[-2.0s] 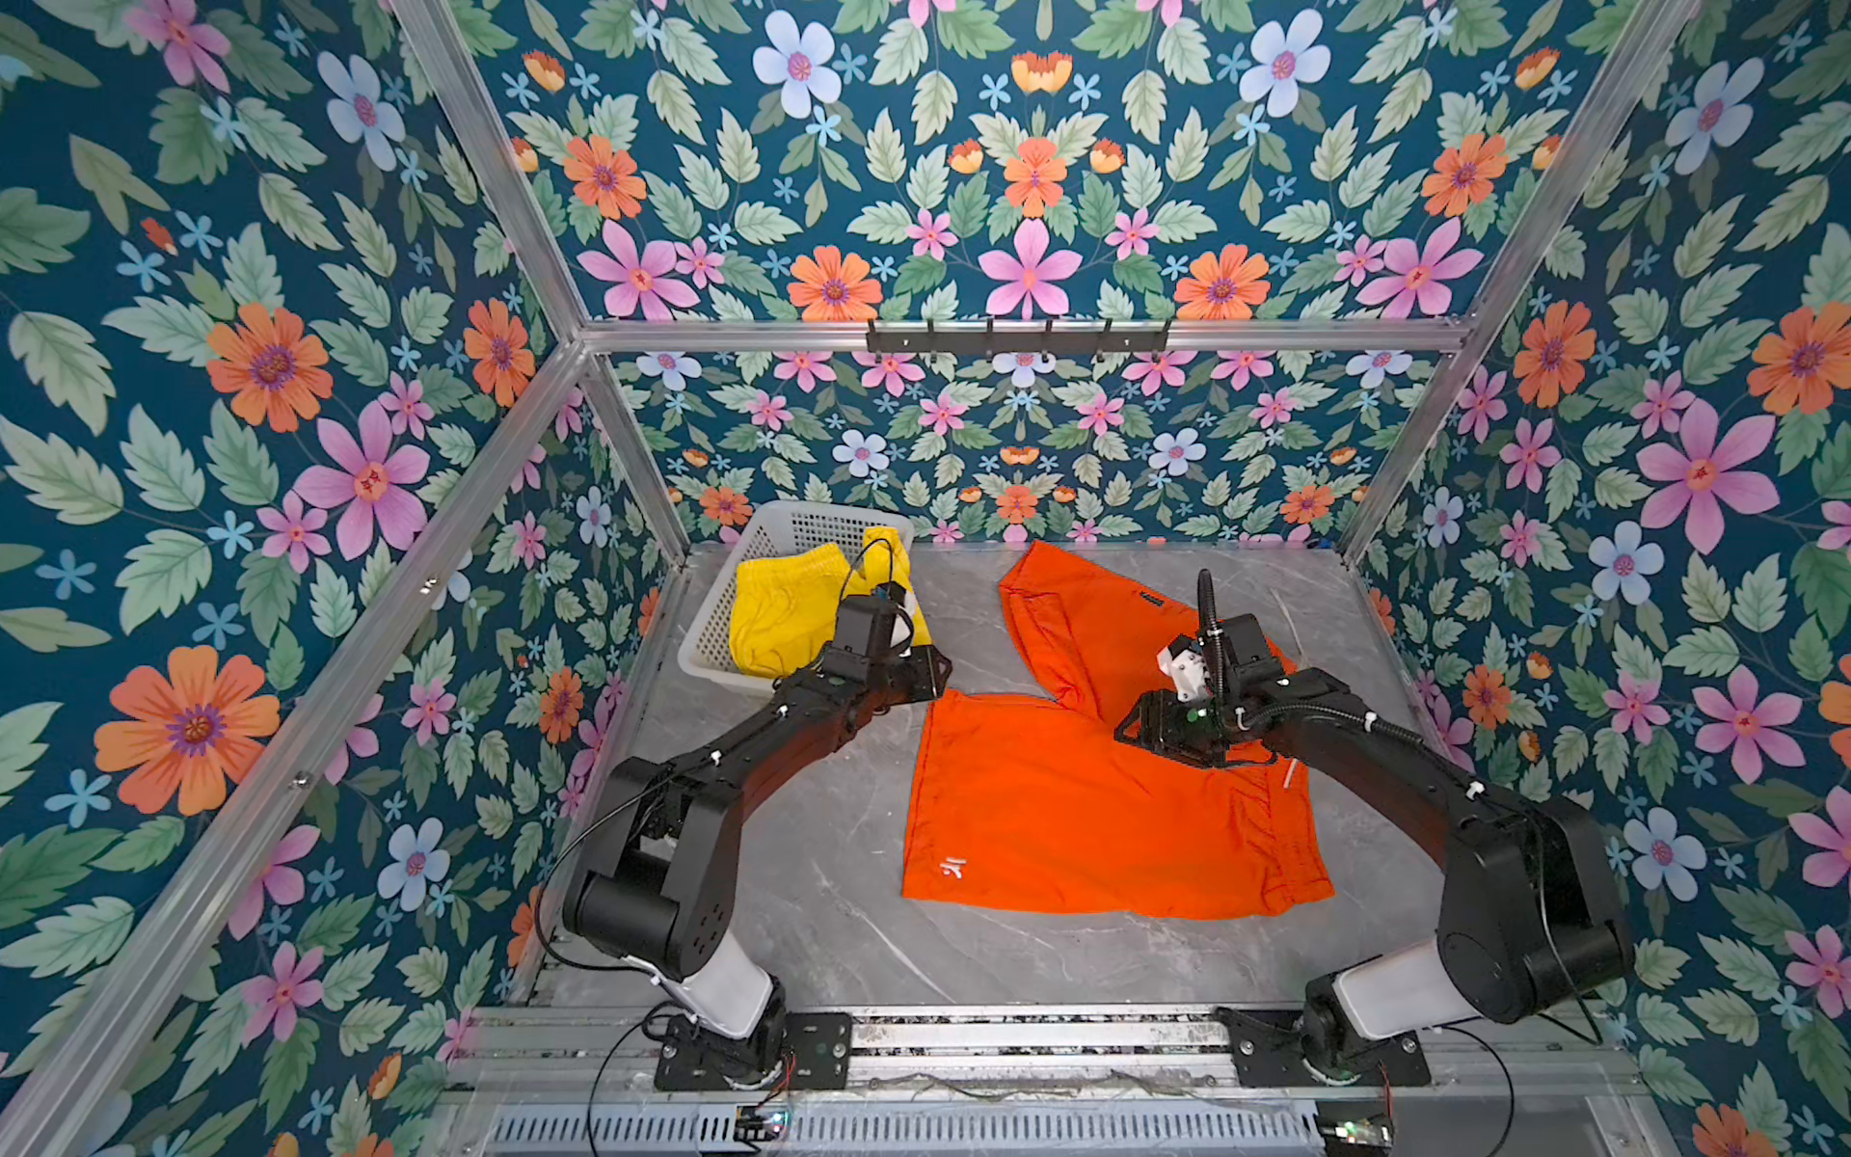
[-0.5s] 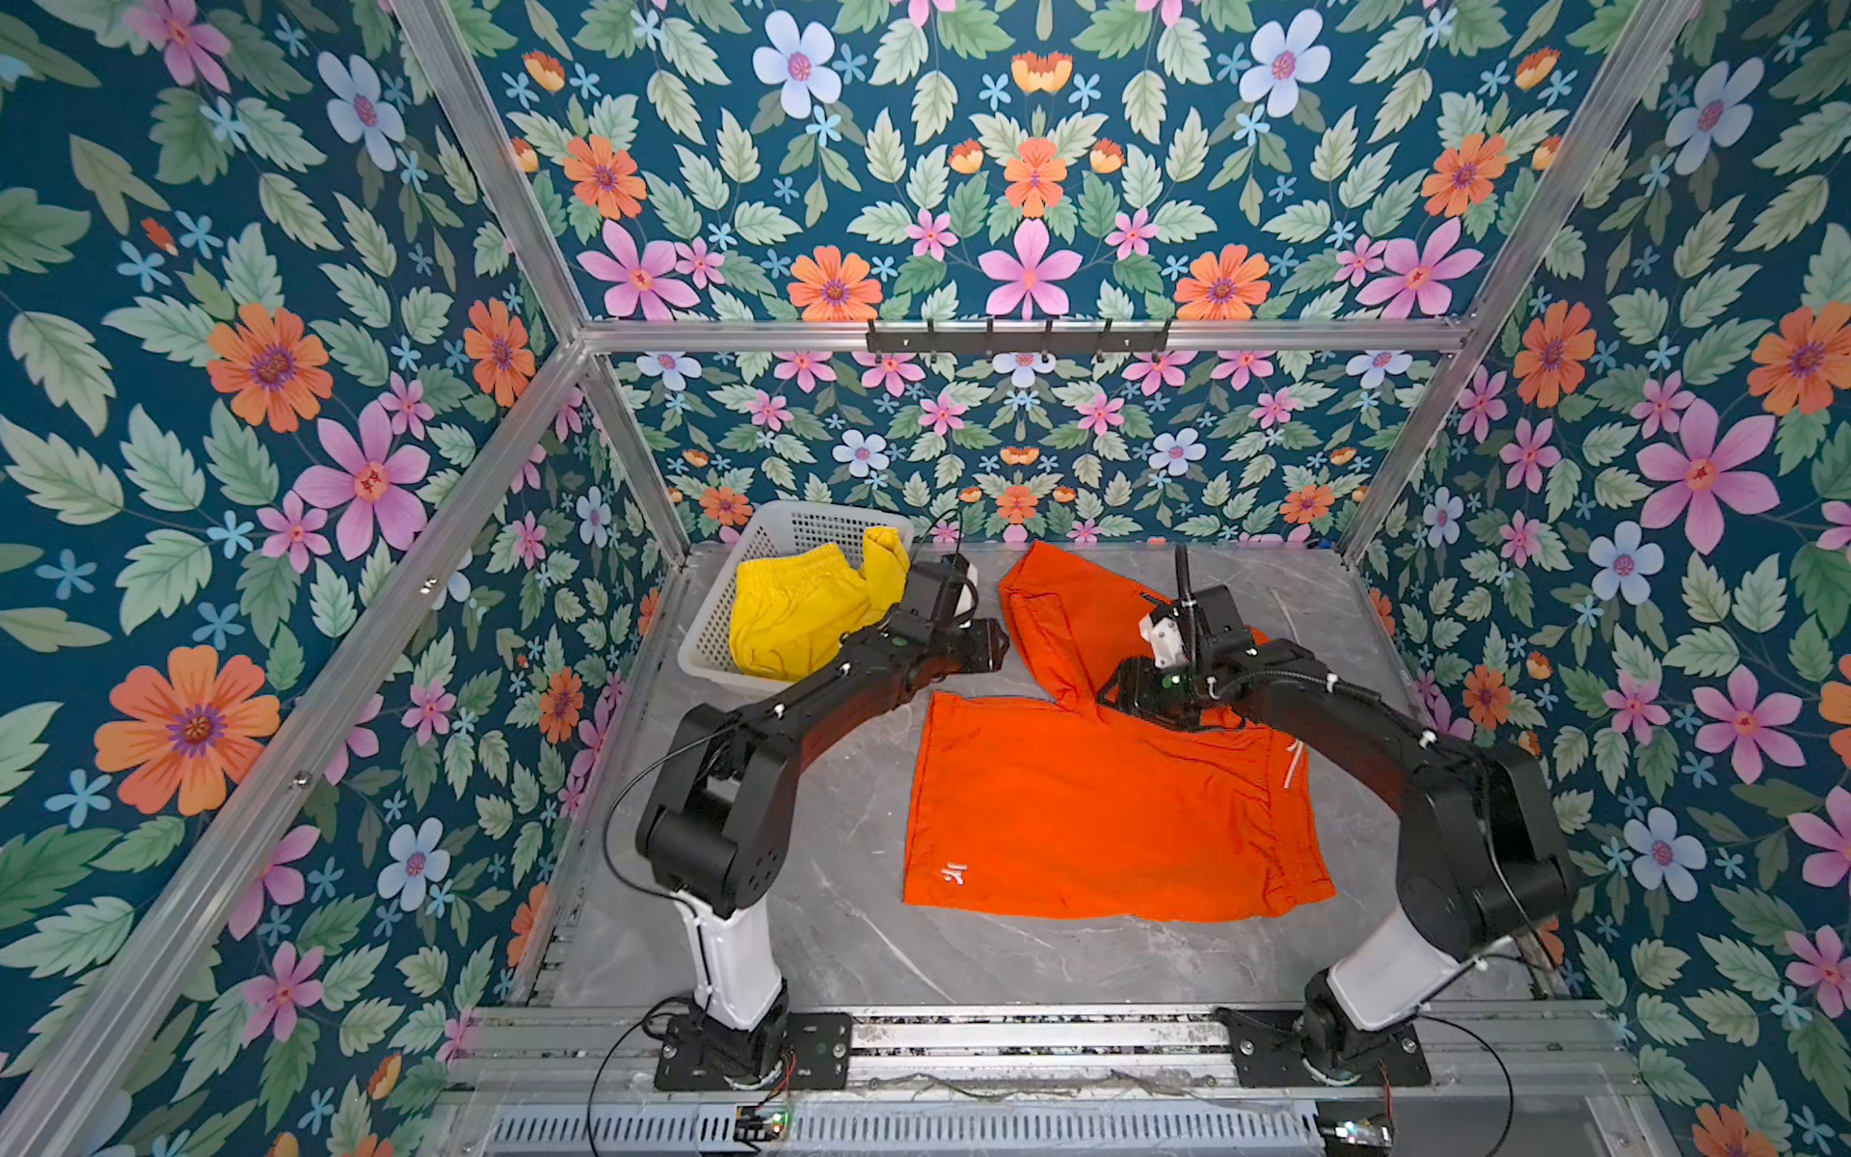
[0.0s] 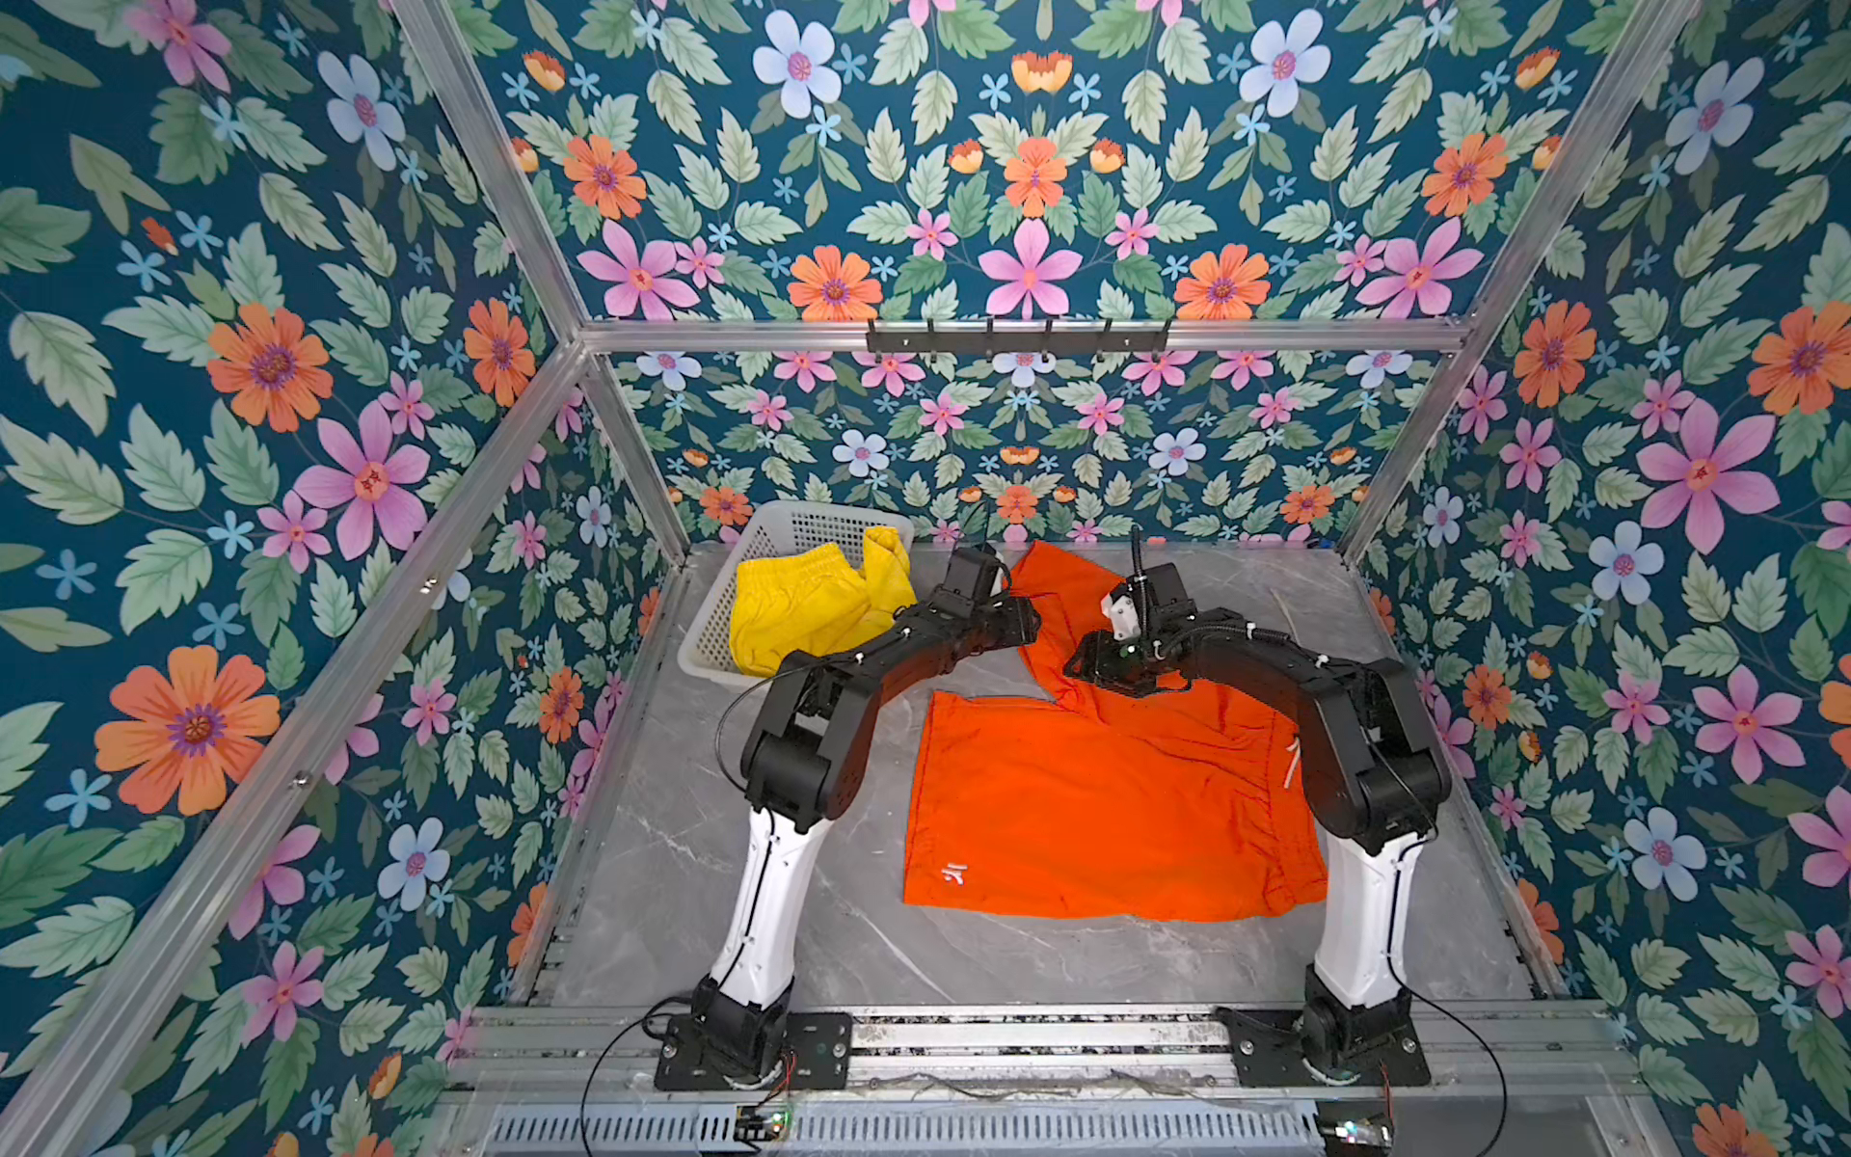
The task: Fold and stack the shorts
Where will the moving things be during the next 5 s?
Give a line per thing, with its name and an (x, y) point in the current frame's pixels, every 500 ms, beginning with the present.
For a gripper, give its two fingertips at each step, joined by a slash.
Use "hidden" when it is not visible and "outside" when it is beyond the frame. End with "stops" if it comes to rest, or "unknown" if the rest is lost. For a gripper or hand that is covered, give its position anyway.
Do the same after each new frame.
robot's left gripper: (1008, 627)/(1040, 620) (1030, 615)/(1034, 614) (988, 618)/(993, 617) (968, 630)/(987, 623) (980, 621)/(1003, 614) (982, 641)/(1007, 633) (990, 642)/(991, 642) (970, 669)/(970, 669) (969, 645)/(978, 643) (1038, 635)/(1062, 636) (1066, 642)/(1086, 645)
robot's right gripper: (1066, 670)/(1096, 680) (1081, 659)/(1110, 671) (1118, 647)/(1146, 665) (1097, 645)/(1126, 660) (1069, 646)/(1098, 658) (1072, 662)/(1101, 675) (1076, 664)/(1106, 678) (1100, 659)/(1130, 674) (1084, 634)/(1113, 648) (1101, 619)/(1129, 635) (1114, 627)/(1141, 644)

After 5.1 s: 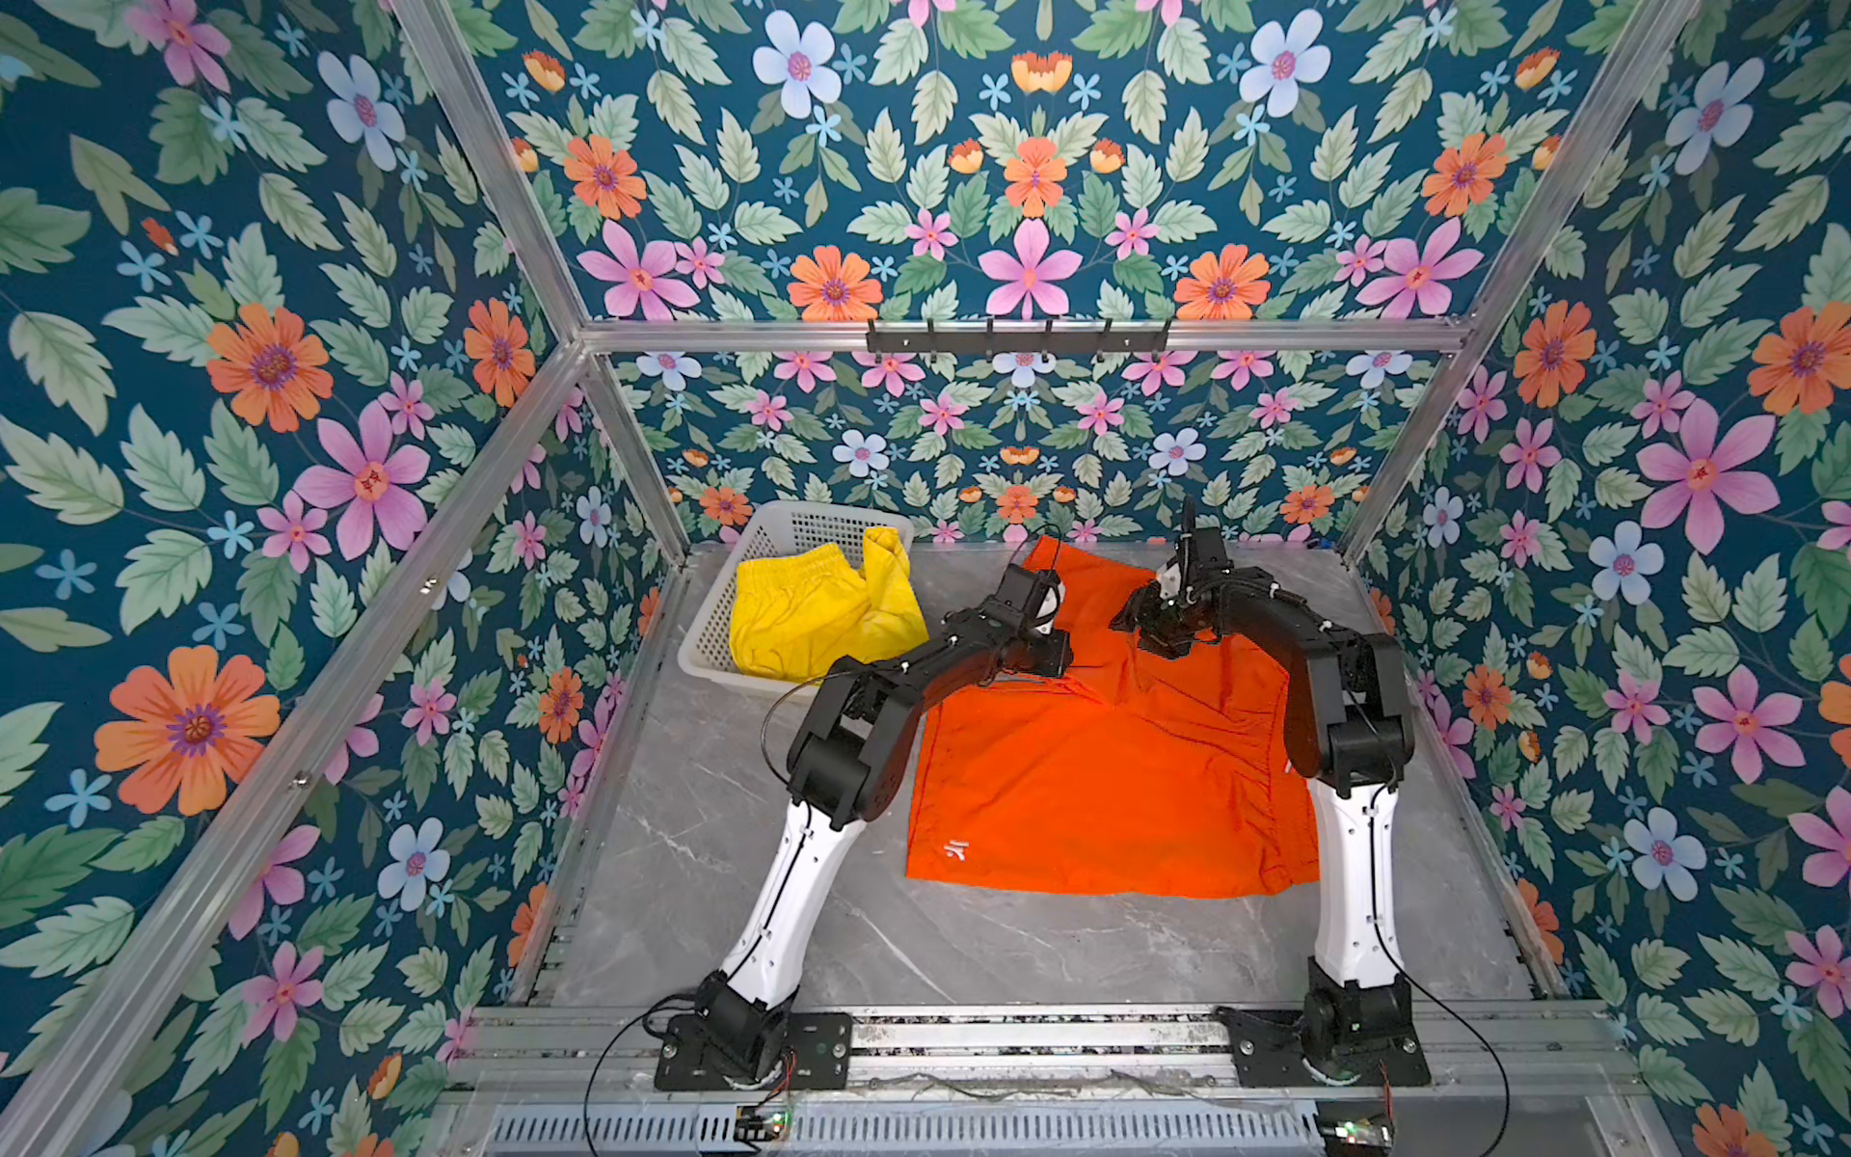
robot's left gripper: (1053, 656)/(1073, 659) (971, 678)/(994, 682) (980, 638)/(1006, 639) (960, 651)/(987, 651) (942, 625)/(975, 623) (904, 743)/(936, 735) (902, 746)/(934, 738) (896, 770)/(928, 759) (873, 874)/(900, 856) (864, 892)/(888, 871) (860, 890)/(878, 865)
robot's right gripper: (1115, 626)/(1141, 644) (1120, 622)/(1146, 640) (1122, 613)/(1149, 631) (1148, 663)/(1176, 683) (1257, 739)/(1292, 777) (1285, 832)/(1321, 880) (1274, 839)/(1287, 860) (1264, 846)/(1268, 853) (1259, 848)/(1264, 855) stops

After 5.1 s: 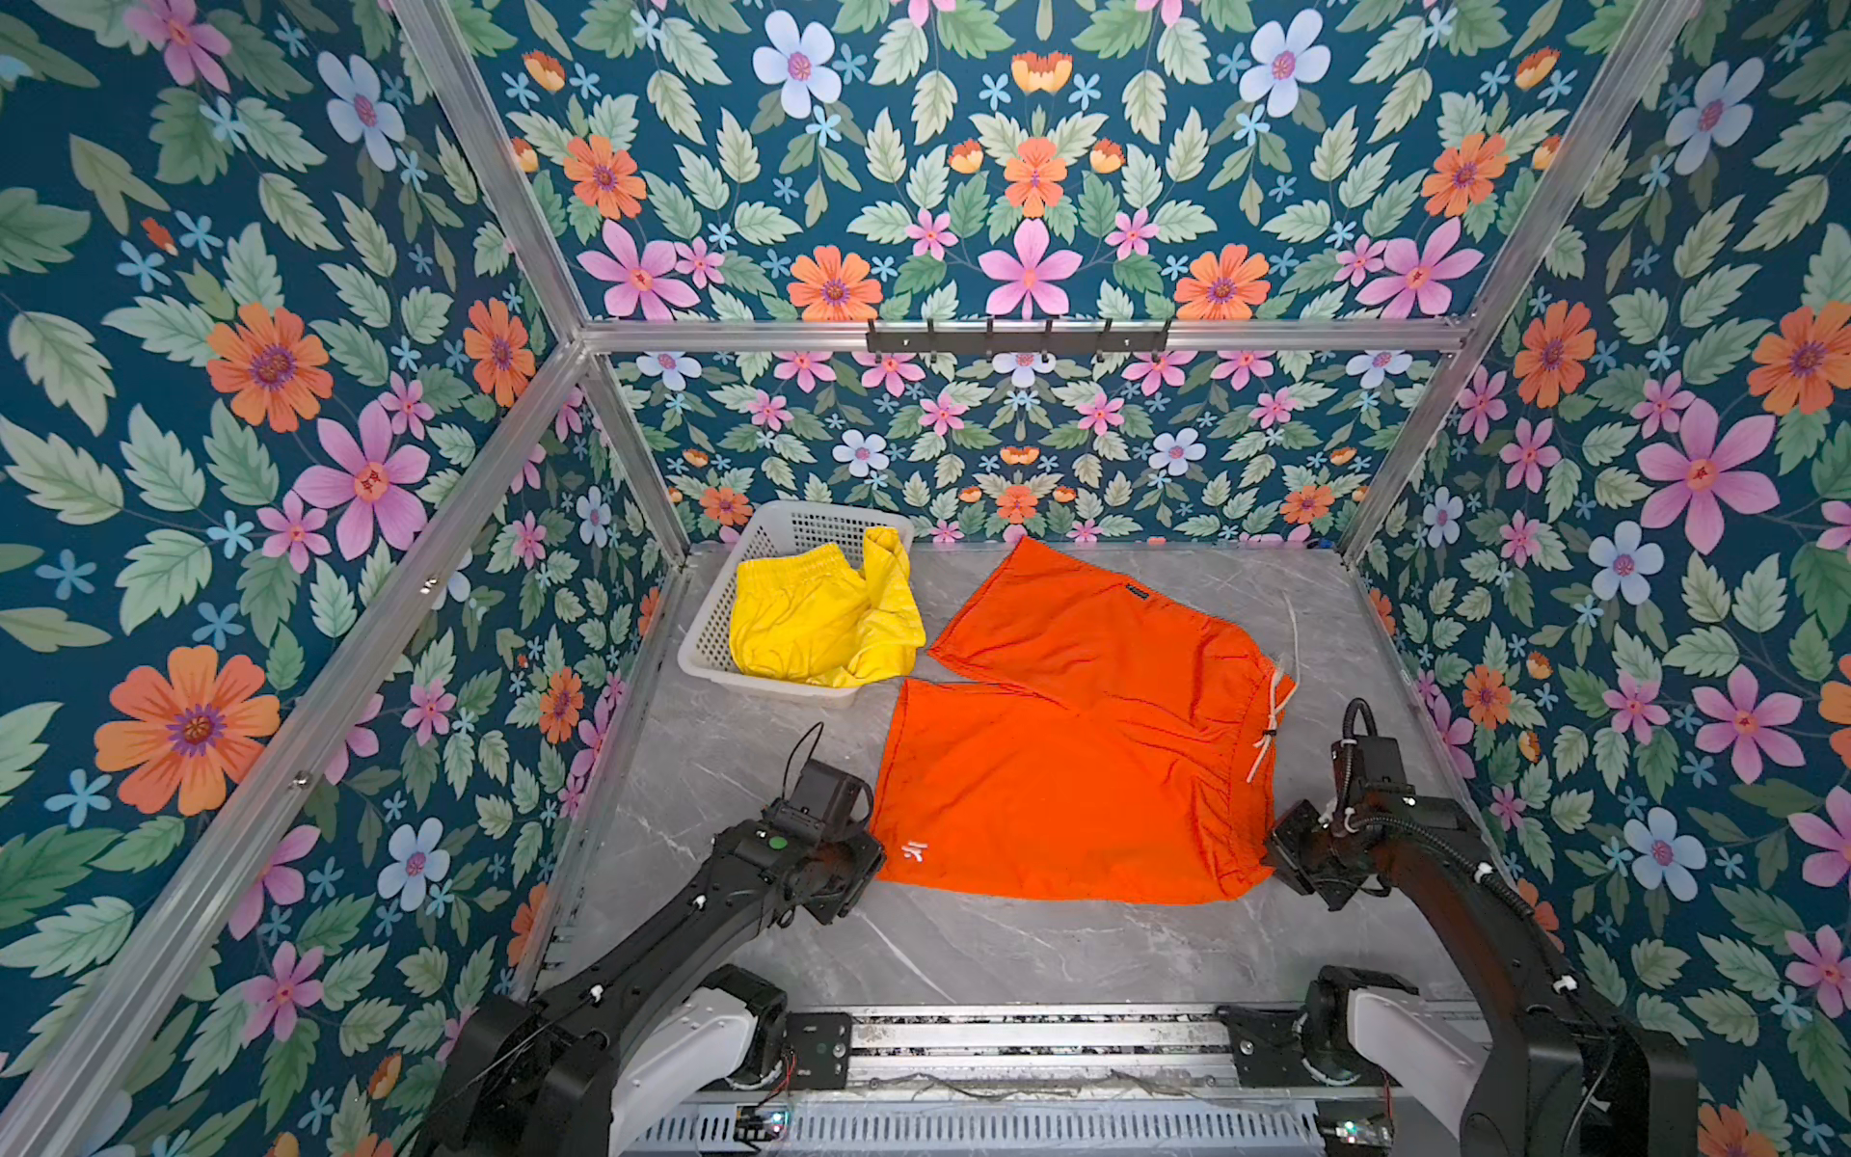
orange shorts: (1082, 732) (1082, 732) (1082, 731) (1085, 725) (1089, 706) (1099, 678) (1118, 667) stops
robot's left gripper: (861, 889)/(879, 864) (864, 887)/(877, 867) (869, 877)/(877, 865) (861, 830)/(862, 829) (855, 753)/(857, 753) (892, 659)/(893, 658) (933, 619)/(934, 618) (945, 594)/(946, 594) (952, 582)/(953, 582) (965, 574)/(966, 574) (963, 561)/(963, 561)
robot's right gripper: (1260, 861)/(1266, 869) (1260, 863)/(1266, 871) (1260, 866)/(1266, 873) (1263, 865)/(1267, 870) (1279, 838)/(1282, 841) (1315, 773)/(1319, 775) (1345, 724)/(1349, 727) (1357, 691)/(1360, 693) (1350, 686)/(1353, 689) (1343, 677)/(1347, 679) (1332, 658)/(1335, 660)

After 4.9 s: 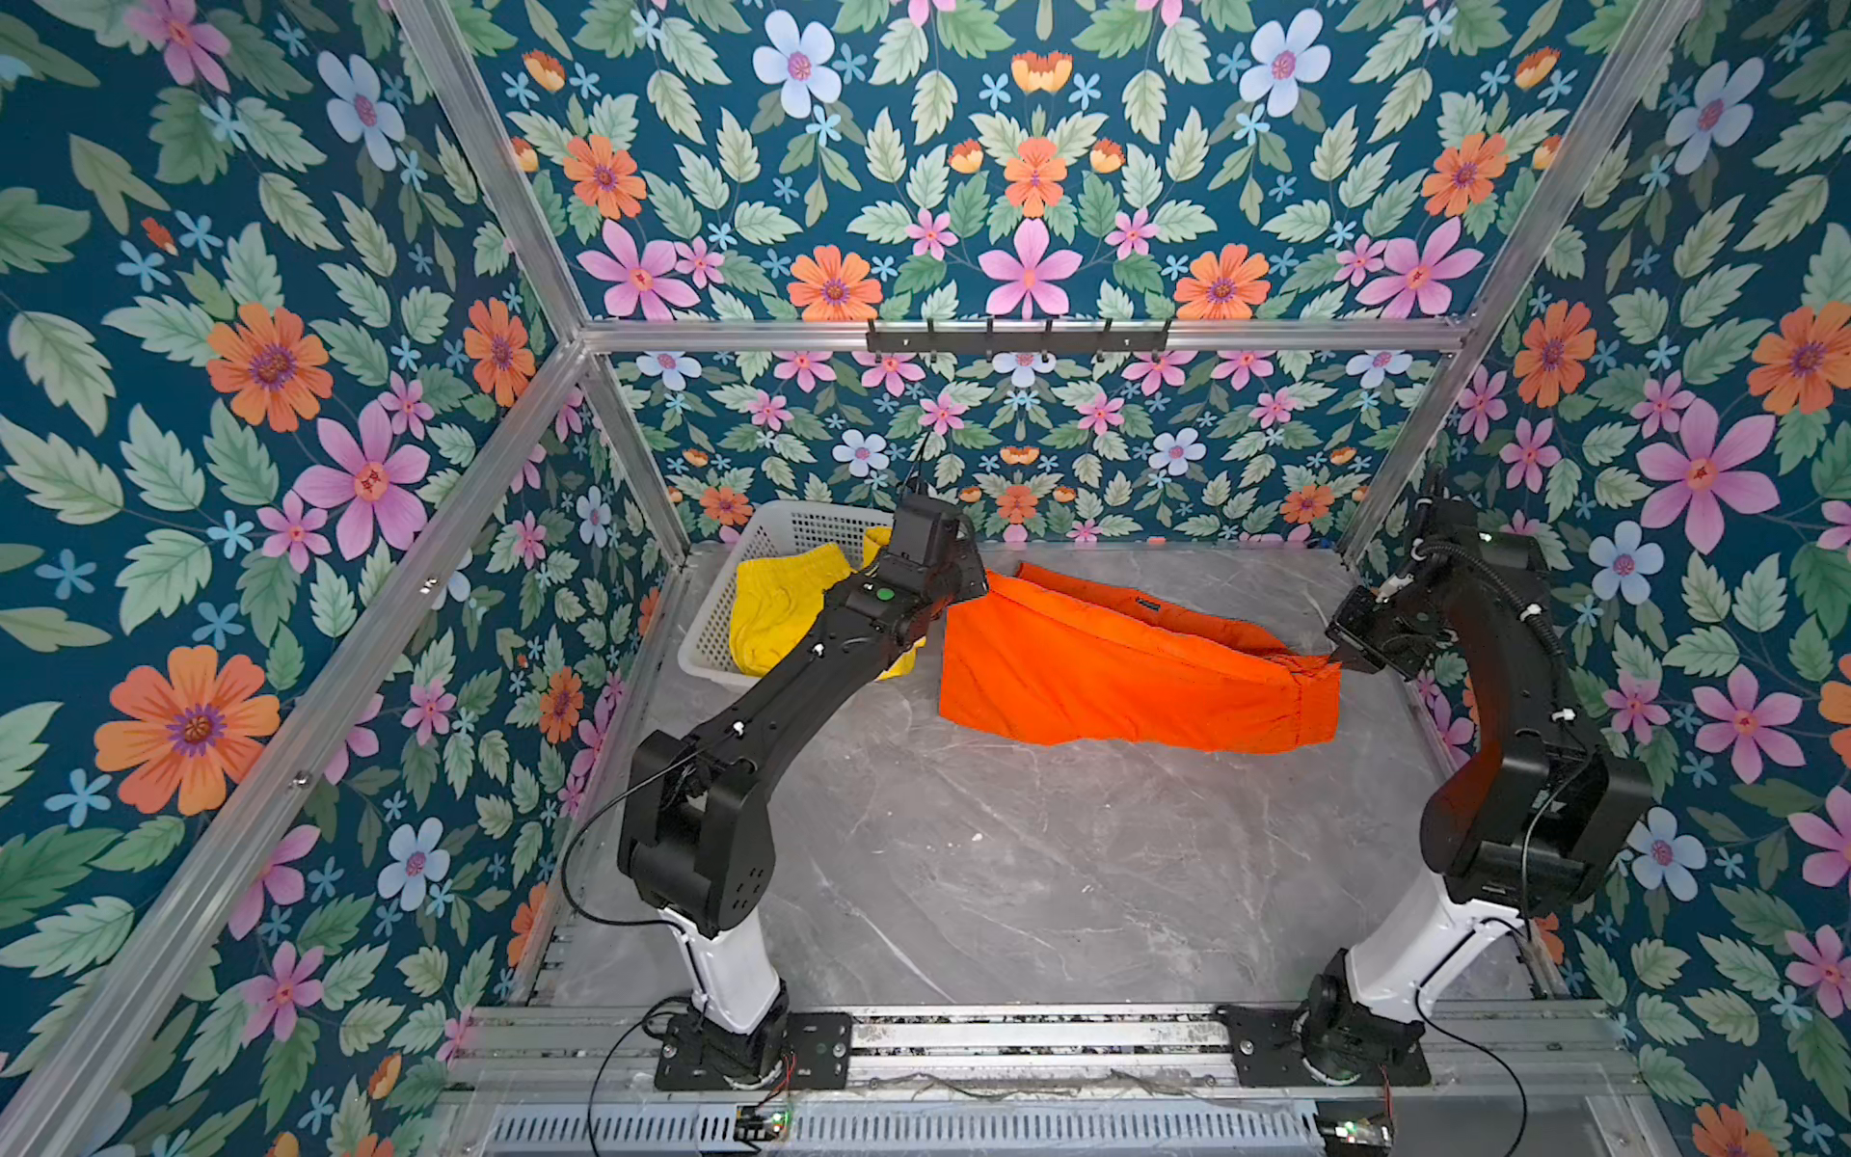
robot's left gripper: (962, 563)/(963, 563) (973, 553)/(974, 552) (985, 555)/(986, 555) (990, 571)/(991, 571) (976, 571)/(994, 564) (977, 559)/(996, 550) (988, 637)/(1001, 630) (982, 667)/(996, 662) (982, 667)/(996, 663) (1004, 623)/(1023, 617) (1011, 664)/(1029, 659)
robot's right gripper: (1334, 661)/(1337, 663) (1321, 651)/(1324, 653) (1305, 645)/(1308, 647) (1294, 652)/(1296, 655) (1297, 603)/(1317, 627) (1215, 578)/(1243, 596) (1083, 628)/(1106, 637) (1071, 621)/(1092, 631) (1131, 579)/(1151, 591) (1167, 557)/(1190, 569) (1165, 674)/(1187, 688)

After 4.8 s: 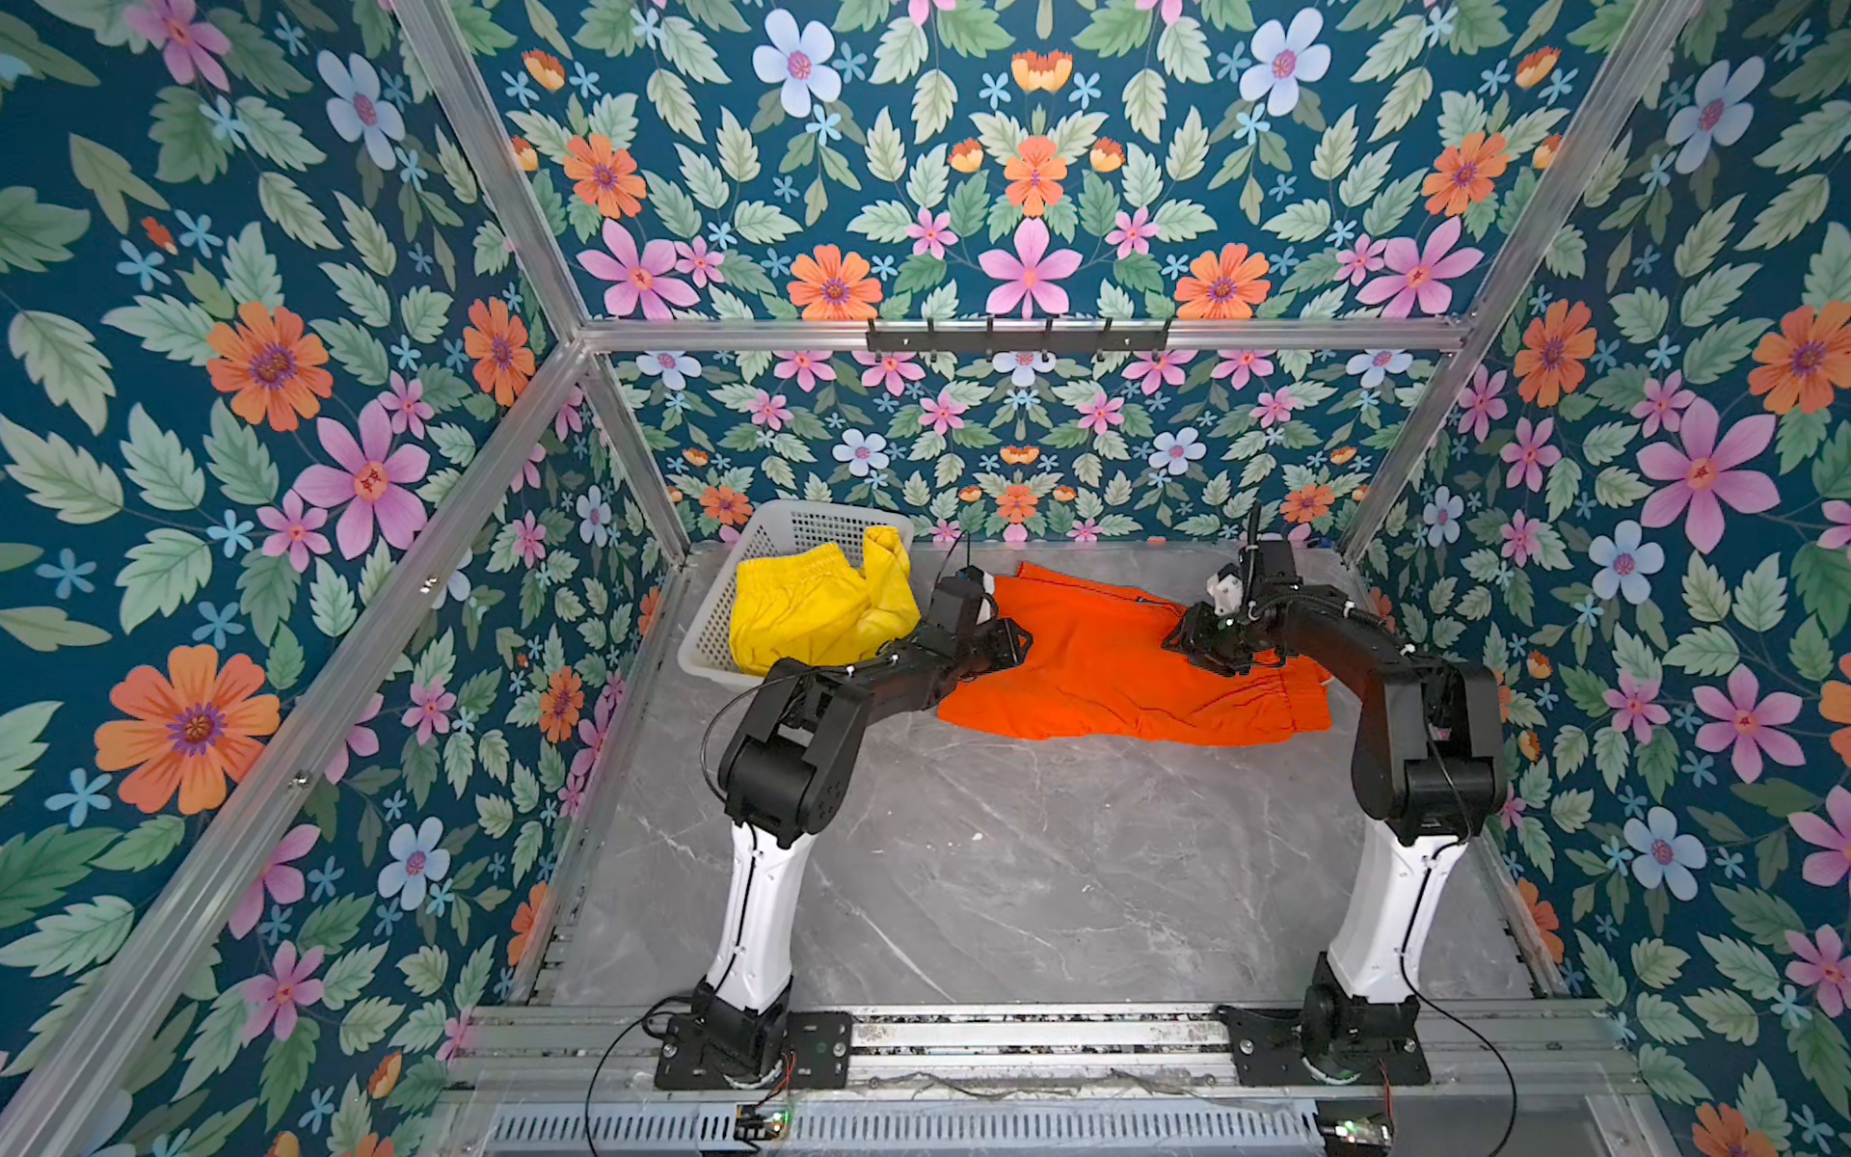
orange shorts: (1119, 659) (1110, 703) (1105, 739) (1105, 755) (1104, 755) (1102, 755) (1099, 755) (1098, 768) (1097, 779) stops
robot's left gripper: (1014, 644)/(1031, 639) (995, 709)/(1014, 705) (974, 766)/(1001, 764) (1080, 710)/(1109, 726) (1153, 709)/(1181, 731) (1260, 774)/(1281, 823) (1264, 814)/(1273, 841) (1266, 829)/(1268, 840) (1275, 815)/(1279, 844) (1229, 718)/(1253, 767) (1216, 732)/(1233, 771)
robot's right gripper: (1165, 644)/(1189, 657) (1165, 705)/(1186, 720) (1155, 747)/(1182, 765) (1341, 755)/(1358, 806) (1333, 750)/(1347, 804) (1317, 745)/(1322, 794) (1294, 750)/(1297, 781) (1283, 730)/(1285, 767) (1259, 741)/(1271, 784) (1257, 735)/(1274, 777) (1251, 728)/(1268, 769)

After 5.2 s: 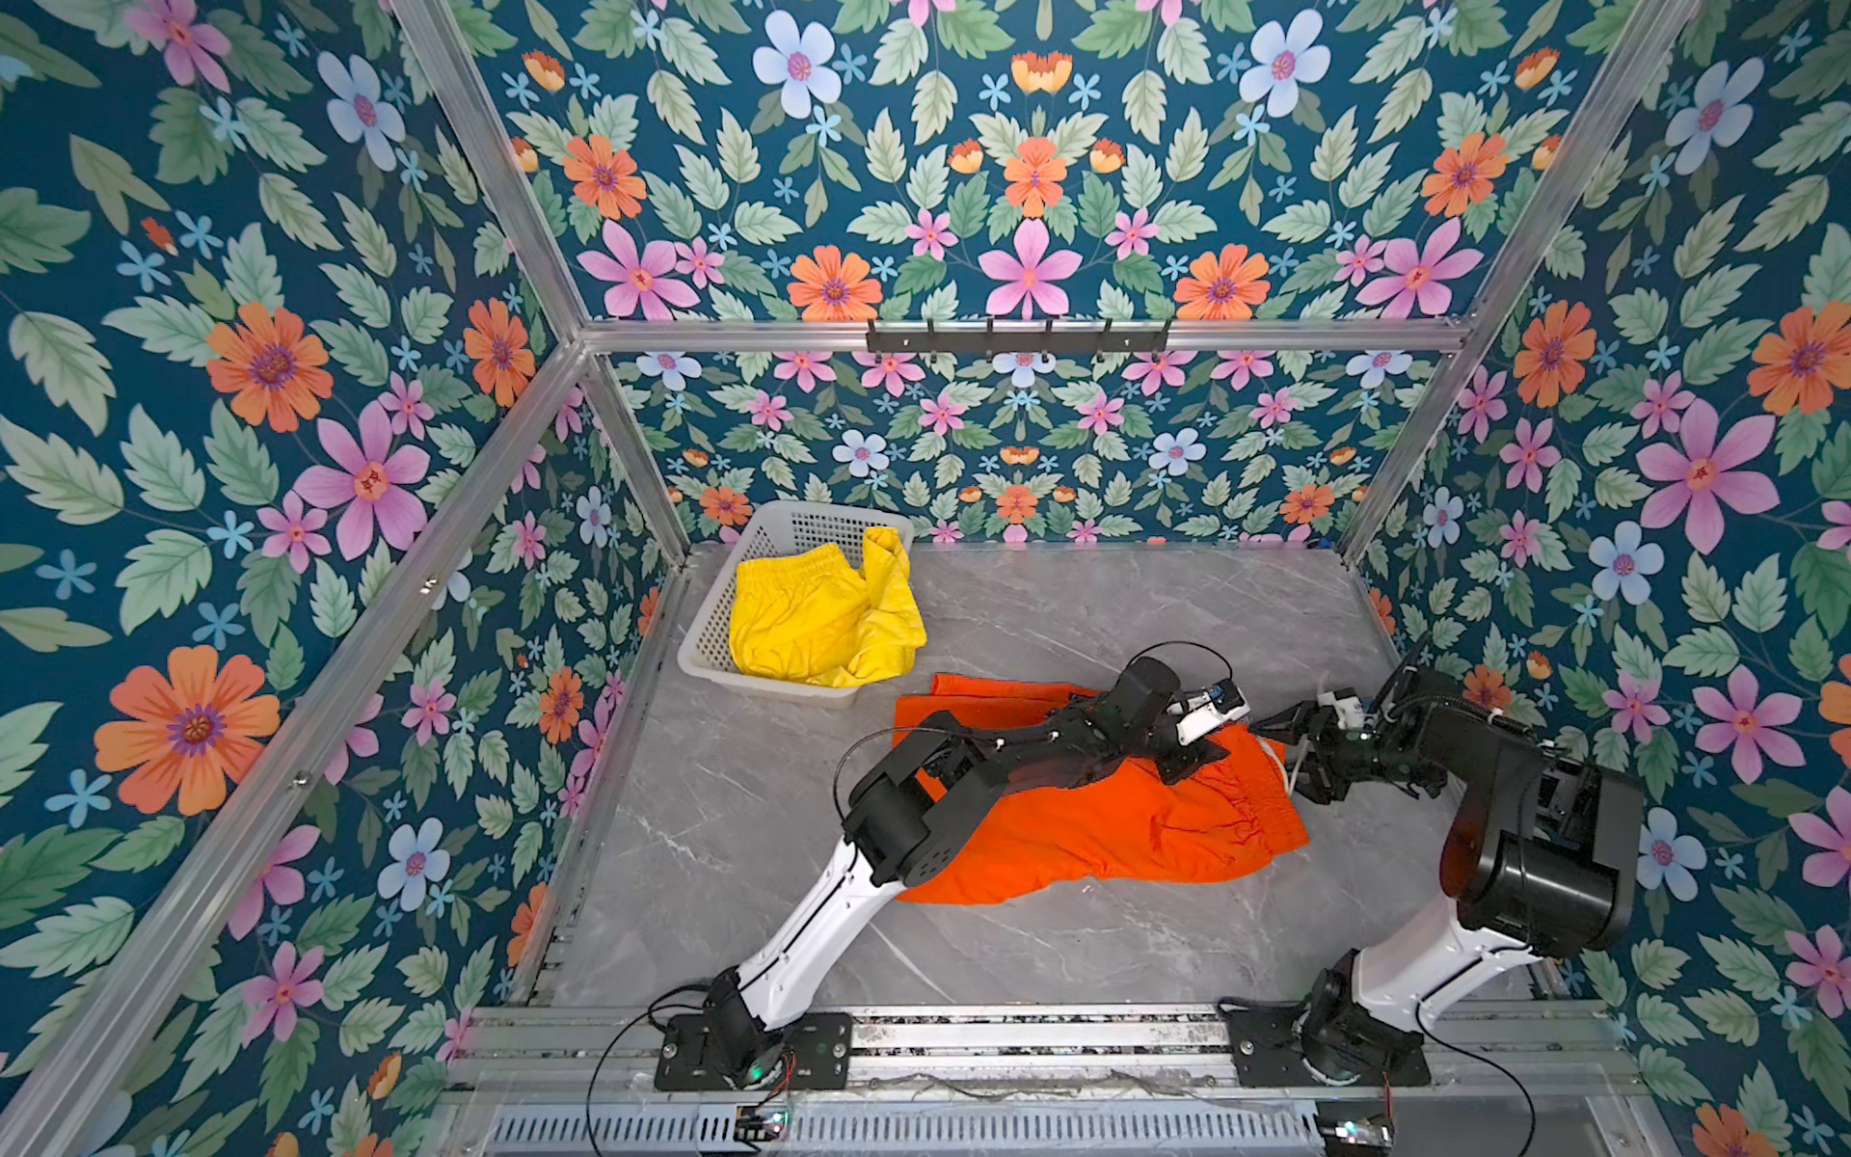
orange shorts: (1087, 787) (1085, 784) (1079, 784) (1101, 772) (1136, 739) (1126, 723) (1090, 724) (1059, 743) stops
robot's left gripper: (1218, 735)/(1227, 754) (1236, 707)/(1239, 715) (1226, 686)/(1242, 720) (1119, 667)/(1147, 692) (969, 749)/(1003, 749) (963, 764)/(990, 760) (973, 755)/(992, 751) (974, 751)/(995, 748) (937, 746)/(970, 738) (940, 753)/(975, 739) (957, 759)/(977, 752)
robot's right gripper: (1250, 728)/(1266, 768) (1246, 721)/(1263, 755) (1244, 735)/(1255, 750) (1266, 712)/(1267, 714) (1288, 655)/(1290, 657) (1253, 620)/(1256, 620) (1126, 632)/(1129, 632) (1043, 672)/(1046, 671) (982, 680)/(1006, 682) (1103, 673)/(1134, 686) (1112, 693)/(1138, 708)

